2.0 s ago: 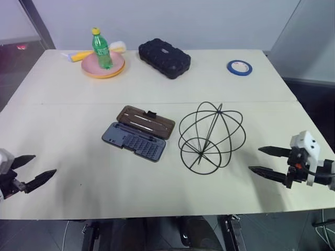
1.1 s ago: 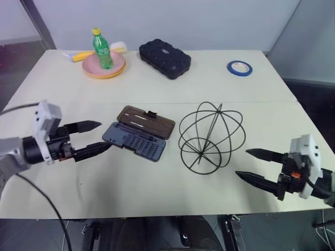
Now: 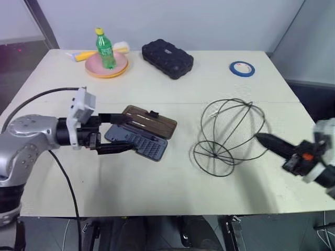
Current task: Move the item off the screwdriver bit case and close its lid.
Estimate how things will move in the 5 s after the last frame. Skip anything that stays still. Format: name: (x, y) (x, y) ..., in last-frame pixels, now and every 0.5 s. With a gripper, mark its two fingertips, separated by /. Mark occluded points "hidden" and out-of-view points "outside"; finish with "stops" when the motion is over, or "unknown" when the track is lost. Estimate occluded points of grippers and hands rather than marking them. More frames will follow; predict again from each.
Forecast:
black wire globe stand: (231, 136) (271, 135) (297, 134) (297, 132) (300, 133) stops
screwdriver bit case with translucent lid: (139, 133) (139, 133) (139, 133) (139, 133) (139, 133) (139, 133) (139, 133) (140, 146) (142, 159) (143, 169) (145, 164)
left gripper: (131, 119)/(137, 145) (139, 114)/(144, 141) (150, 119)/(151, 147) (144, 118)/(146, 145) (128, 117)/(133, 141) (116, 116)/(125, 140) (106, 116)/(117, 140) (108, 141)/(115, 157) (109, 165)/(113, 174) (113, 184)/(114, 187) (114, 176)/(114, 178)
right gripper: (256, 134)/(255, 136) (305, 129)/(304, 131) (306, 151)/(305, 153) (278, 144)/(271, 160) (232, 119)/(221, 145) (193, 120)/(187, 134) (159, 120)/(158, 124) (160, 127)/(159, 130) (161, 133)/(160, 136) (162, 138)/(161, 141) (161, 130)/(161, 132)

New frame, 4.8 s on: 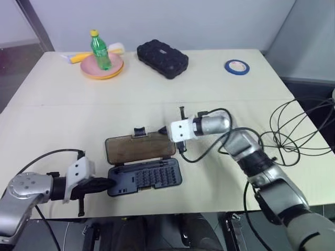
screwdriver bit case with translucent lid: (143, 164) (148, 164) (150, 163) (151, 163) (151, 172) (150, 178) (150, 176) (149, 172) (148, 169) (147, 166) (147, 166)
left gripper: (115, 181)/(116, 184) (111, 167)/(111, 168) (100, 136)/(100, 138) (121, 135)/(121, 138) (134, 156)/(133, 159) (142, 157)/(141, 159) (151, 154)/(149, 156) (154, 156)/(152, 158) (154, 151)/(152, 154) (152, 145)/(151, 146) (149, 163)/(148, 165)
right gripper: (159, 130)/(158, 132) (165, 131)/(165, 133) (167, 131)/(167, 133) (173, 122)/(171, 141) (193, 144)/(192, 165) (178, 186)/(177, 195) (157, 196)/(156, 199) (158, 186)/(157, 189) (164, 175)/(163, 178) (168, 173)/(167, 176) (165, 177)/(164, 179)

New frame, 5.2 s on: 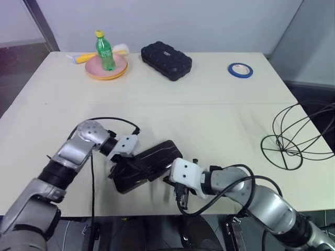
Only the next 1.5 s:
left gripper: (148, 170)/(147, 173) (150, 162)/(148, 165) (148, 156)/(147, 158) (147, 149)/(145, 151)
right gripper: (163, 178)/(163, 180) (156, 178)/(155, 181) (149, 178)/(149, 181) (142, 178)/(142, 181)

